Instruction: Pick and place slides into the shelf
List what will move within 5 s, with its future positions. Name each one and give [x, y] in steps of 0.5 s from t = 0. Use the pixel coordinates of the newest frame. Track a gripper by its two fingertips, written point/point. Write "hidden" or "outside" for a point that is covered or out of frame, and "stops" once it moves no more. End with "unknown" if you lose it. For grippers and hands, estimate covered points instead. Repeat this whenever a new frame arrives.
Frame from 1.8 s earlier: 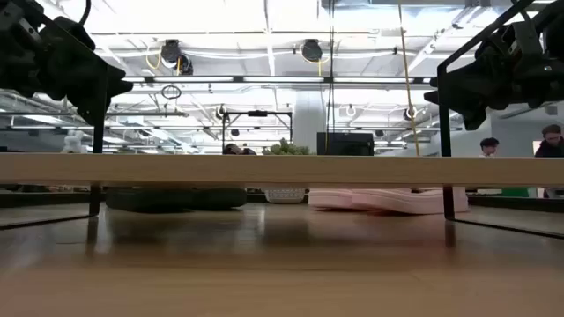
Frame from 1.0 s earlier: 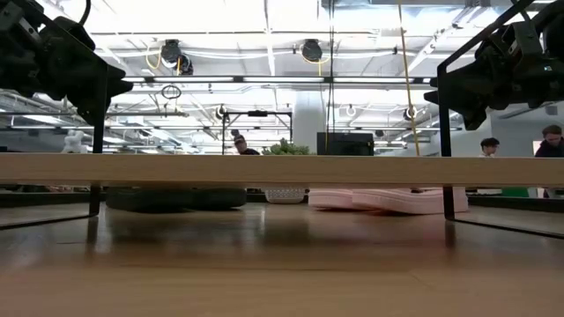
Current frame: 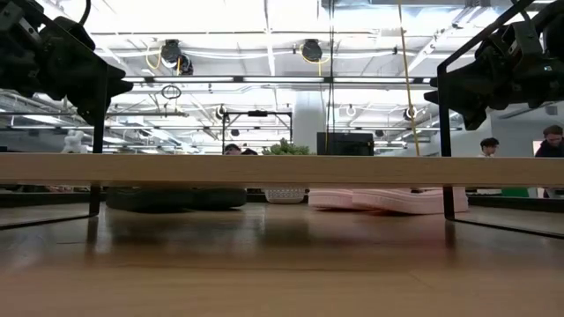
robot's left gripper: [132, 86]/[125, 75] [140, 72]/[134, 61] outside outside outside [164, 28]/[168, 18] [121, 95]/[131, 88] [154, 107]/[163, 101] [211, 85]/[218, 77] [225, 95]/[232, 87] [227, 91]/[234, 84]
robot's right gripper: [431, 89]/[426, 100] [431, 45]/[426, 64] outside/[456, 2] outside outside [346, 17]/[347, 27] [330, 5]/[332, 15] [329, 7]/[332, 17] [328, 9]/[332, 16] [332, 35]/[336, 40] [336, 66]/[341, 69]

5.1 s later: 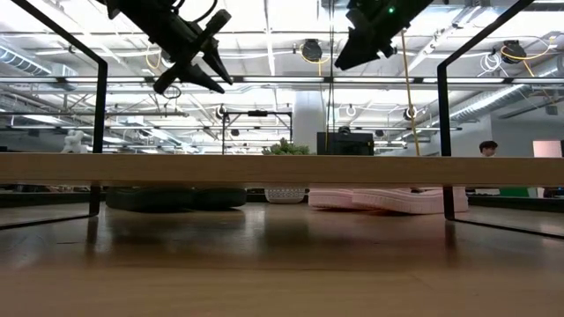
robot's left gripper: [226, 91]/[234, 84] [223, 104]/[232, 97] [192, 138]/[201, 135] [173, 114]/[181, 109] [154, 132]/[164, 128] [141, 135]/[149, 131] [132, 151]/[140, 145] [139, 155]/[146, 148] [138, 173]/[144, 167] [136, 176]/[142, 169] [140, 177]/[146, 171]
robot's right gripper: [335, 65]/[341, 68] [331, 58]/[336, 60] [331, 57]/[336, 60] [332, 60]/[338, 63] [329, 54]/[334, 56] stops

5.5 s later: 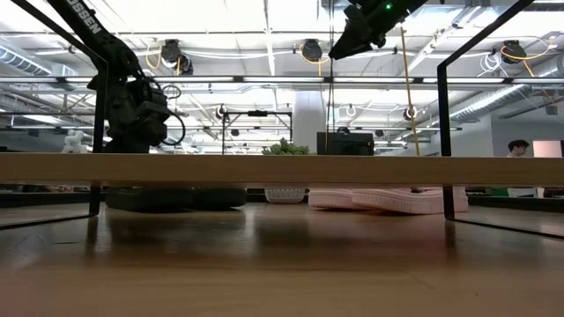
black slide sandal: [152, 191] [152, 191] [155, 192] [155, 192] [155, 192] [161, 193] [164, 193] [166, 192] [169, 185] [162, 177] [156, 163]
black slide sandal: [210, 191] [210, 191] [219, 191] [221, 191] [221, 191] [222, 191] [222, 191] [224, 191] [226, 191] [222, 191] [220, 191]
robot's left gripper: [140, 176]/[146, 170] [138, 179]/[144, 174] [142, 182]/[149, 175] [146, 177]/[153, 169] [137, 180]/[144, 172] [145, 190]/[152, 180] [149, 184]/[155, 174] [153, 180]/[154, 178] [161, 167]/[161, 167] [163, 155]/[163, 155] [157, 117]/[157, 117]

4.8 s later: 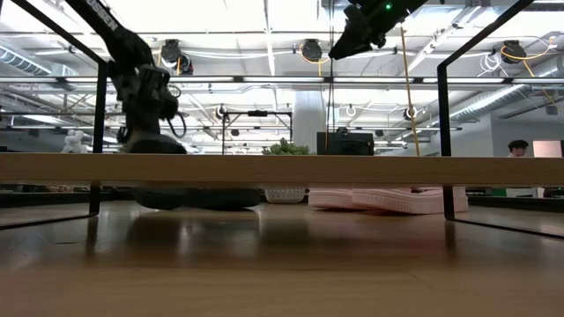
black slide sandal: [157, 172] [154, 150] [166, 122] [190, 64] [169, 14] [135, 9] [102, 15] [83, 28] [79, 51] [76, 68] [74, 86]
robot's left gripper: [157, 131]/[157, 131] [157, 111]/[157, 111] [166, 81]/[166, 81] [188, 32]/[188, 32] outside outside outside [147, 1]/[147, 1] [133, 23]/[133, 23] [124, 35]/[124, 35] [126, 43]/[126, 43]

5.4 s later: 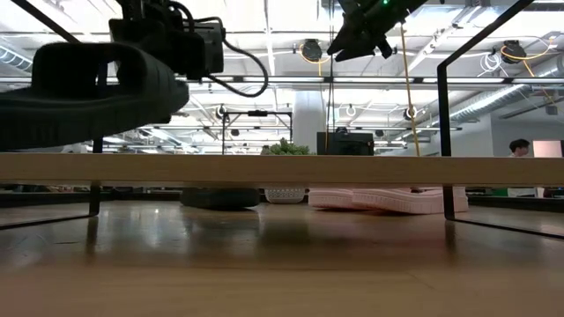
black slide sandal: [72, 100] [69, 109] [65, 118] [63, 123] [61, 126] [59, 129] stops
robot's left gripper: [126, 56]/[126, 56] [125, 79]/[125, 79] [115, 94]/[115, 94] [118, 107]/[118, 102] [119, 113]/[118, 96] [125, 124]/[126, 106] [132, 128]/[133, 111] [136, 139]/[137, 123] [141, 142]/[143, 127] [165, 150]/[166, 140] [165, 151]/[166, 141]

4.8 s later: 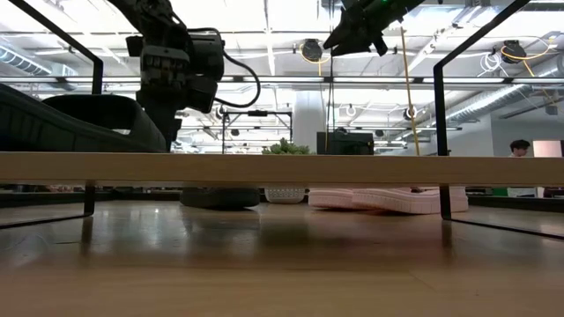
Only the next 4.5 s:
robot's left gripper: [165, 152]/[167, 143] [165, 146]/[168, 135] [172, 144]/[176, 133] [199, 122]/[203, 116] [191, 141]/[196, 133] [204, 139]/[209, 132] [222, 152]/[229, 144] [203, 160]/[211, 154] [207, 165]/[215, 159] [205, 169]/[214, 163]

